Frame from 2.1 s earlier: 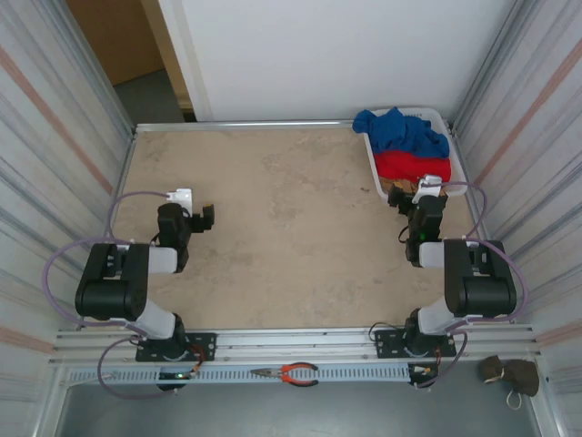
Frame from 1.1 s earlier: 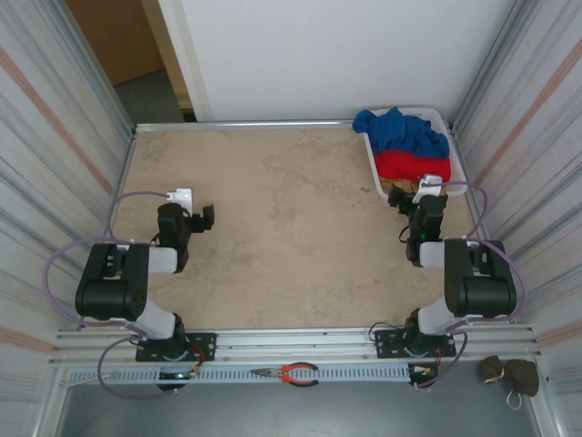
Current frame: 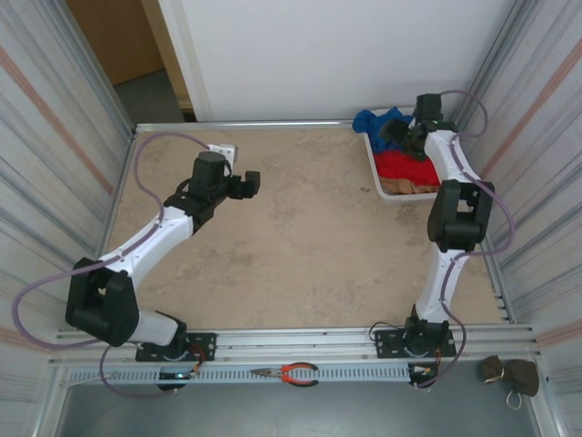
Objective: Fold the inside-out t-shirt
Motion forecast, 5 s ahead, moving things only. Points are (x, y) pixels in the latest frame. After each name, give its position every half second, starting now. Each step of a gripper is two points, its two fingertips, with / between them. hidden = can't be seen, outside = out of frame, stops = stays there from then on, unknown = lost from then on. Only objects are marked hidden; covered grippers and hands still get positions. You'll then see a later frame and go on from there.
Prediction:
blue t-shirt: (400, 133) (397, 133) (349, 173) (301, 213) (272, 238) (272, 237) (270, 236) (277, 227) (285, 218) (287, 214) (289, 209)
robot's left gripper: (222, 169)/(254, 173) (226, 177)/(257, 179) (207, 166)/(239, 163) (198, 181)/(229, 176) (225, 207)/(253, 205) (236, 212)/(260, 212) (250, 205)/(250, 205) (199, 146)/(199, 146) (193, 197)/(220, 185) (202, 243)/(232, 234) (201, 239)/(220, 231)
robot's right gripper: (389, 132)/(414, 147) (383, 117)/(383, 117) (320, 89)/(320, 89) (318, 167)/(339, 171) (312, 228)/(336, 233) (305, 232)/(327, 239) (312, 236)/(313, 236) (358, 142)/(358, 142) (348, 218)/(349, 218) (350, 225)/(350, 225) (349, 220)/(350, 220)

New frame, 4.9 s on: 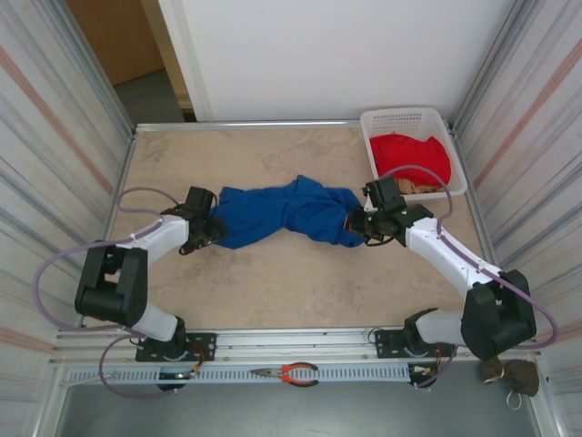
blue t-shirt: (287, 212) (294, 198) (294, 176) (291, 175) (286, 188) (282, 200) (283, 193) (283, 187) (284, 182) (286, 186) (287, 189)
robot's left gripper: (197, 242)/(221, 231) (202, 178)/(202, 178) (175, 115)/(175, 115) (181, 117)/(181, 117) (193, 152)/(210, 138) (189, 228)/(212, 211) (191, 242)/(212, 227) (195, 241)/(203, 236) (181, 153)/(181, 153) (156, 128)/(156, 128) (185, 130)/(185, 130)
robot's right gripper: (350, 221)/(350, 221) (367, 175)/(367, 175) (385, 133)/(385, 133) (387, 127)/(387, 127) (351, 138)/(365, 146) (350, 225)/(372, 231) (349, 247)/(369, 251) (355, 250)/(357, 250) (380, 145)/(380, 146) (423, 109)/(423, 109) (375, 90)/(375, 91)

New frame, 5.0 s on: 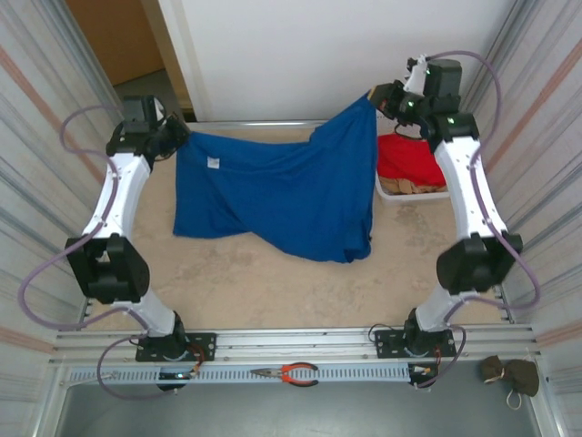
blue t-shirt: (287, 189) (271, 105) (272, 178) (274, 192) (275, 192) (273, 195) (270, 200) (268, 210) stops
robot's left gripper: (185, 128)/(185, 128) (157, 71)/(157, 71) (238, 235)/(238, 235) (229, 242)/(256, 231) (207, 186)/(232, 172) (209, 212)/(232, 198) (215, 249)/(236, 231) (214, 227)/(237, 207) (214, 156)/(238, 144) (215, 150)/(232, 143) (225, 151)/(239, 146)
robot's right gripper: (374, 90)/(374, 90) (376, 22)/(376, 22) (356, 219)/(356, 219) (367, 210)/(380, 216) (325, 188)/(336, 192) (320, 199)/(331, 204) (308, 183)/(318, 188) (312, 182)/(324, 186) (295, 221)/(308, 223) (291, 225)/(303, 226) (292, 227)/(304, 229)

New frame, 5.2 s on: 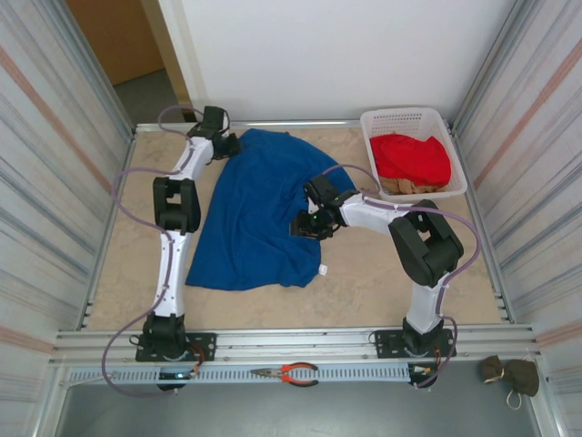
blue t-shirt: (268, 210) (263, 207) (256, 203) (261, 206) (268, 209) (274, 210) (279, 212) stops
robot's left gripper: (234, 148)/(238, 146) (218, 127)/(218, 127) (185, 138)/(209, 129) (231, 183)/(256, 179) (222, 183)/(250, 177) (227, 246)/(254, 239) (236, 236)/(264, 231) (234, 238)/(263, 235) (236, 243)/(265, 241) (262, 253)/(289, 270) (286, 260)/(309, 285)
robot's right gripper: (294, 229)/(306, 231) (299, 231)/(309, 232) (301, 230)/(310, 232) (324, 223)/(332, 226) (335, 213)/(348, 217) (321, 247)/(332, 249) (346, 241)/(359, 246) (347, 268)/(368, 274) (343, 272)/(353, 275) (341, 245)/(341, 245) (343, 245)/(350, 248)

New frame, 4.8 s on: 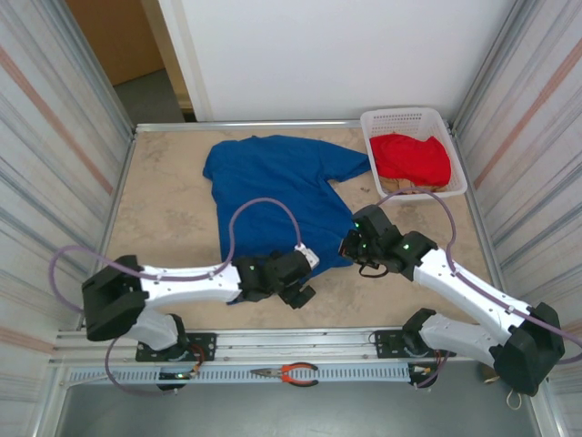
robot's left gripper: (287, 262)/(310, 287) (241, 258)/(271, 266) (215, 265)/(244, 259) (210, 250)/(240, 244) (212, 251)/(242, 246) (216, 251)/(246, 247) (218, 250)/(248, 246) (221, 250)/(251, 246) stops
robot's right gripper: (345, 244)/(345, 244) (351, 259)/(365, 264) (331, 270)/(345, 271) (322, 273)/(332, 270) (332, 280)/(342, 278) (335, 274)/(335, 274) (335, 278)/(355, 285) (324, 276)/(340, 284) (322, 277)/(337, 286) (326, 277)/(337, 285) (331, 269)/(331, 269)

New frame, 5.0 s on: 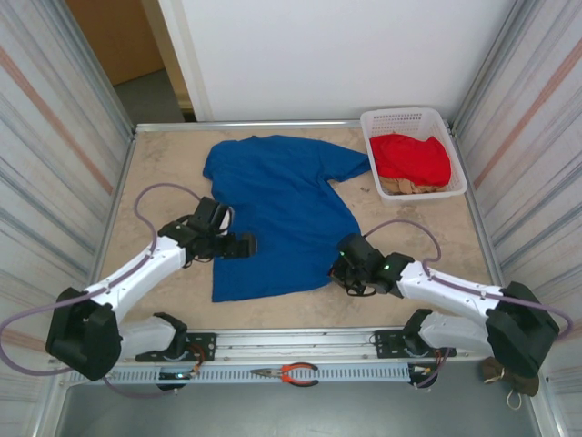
robot's left gripper: (222, 247)/(252, 246) (272, 255)/(296, 277) (296, 258)/(312, 279) (286, 243)/(301, 257) (272, 242)/(294, 260) (254, 237)/(279, 252) (258, 242)/(282, 259) (294, 256)/(315, 281) (281, 241)/(287, 247) (284, 233)/(284, 233) (283, 228)/(283, 229)
robot's right gripper: (332, 271)/(332, 271) (328, 255)/(328, 255) (330, 254)/(330, 254) (326, 254)/(336, 261) (311, 272)/(329, 282) (311, 267)/(326, 277) (319, 261)/(319, 261) (322, 246)/(322, 246) (324, 244)/(324, 244) (312, 249)/(316, 251) (274, 285)/(274, 285)

